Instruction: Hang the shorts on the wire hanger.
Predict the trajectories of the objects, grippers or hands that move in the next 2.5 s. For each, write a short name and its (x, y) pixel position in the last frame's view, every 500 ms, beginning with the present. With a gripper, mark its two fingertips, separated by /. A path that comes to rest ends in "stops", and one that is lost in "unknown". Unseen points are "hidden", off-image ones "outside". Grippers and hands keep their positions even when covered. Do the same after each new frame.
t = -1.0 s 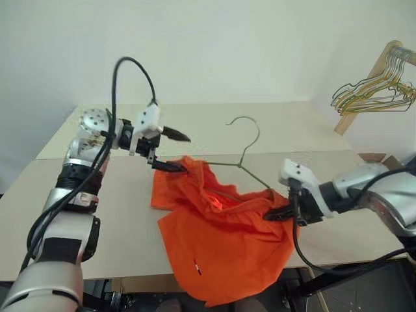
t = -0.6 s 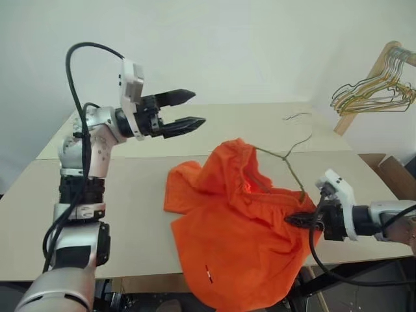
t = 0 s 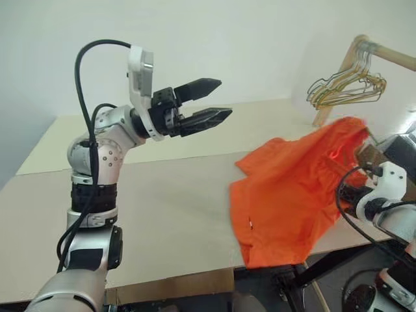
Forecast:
orange shorts: (297, 192) (350, 185) (361, 192) (363, 196) (361, 201) (361, 201)
left gripper: (222, 82)/(232, 111) (217, 81)/(228, 109) (214, 80)/(226, 107) (213, 80)/(225, 107) (211, 78)/(224, 107) (190, 109)/(207, 131)
right gripper: (337, 187)/(336, 190) (397, 178)/(396, 185) outside outside outside (349, 74)/(391, 70)

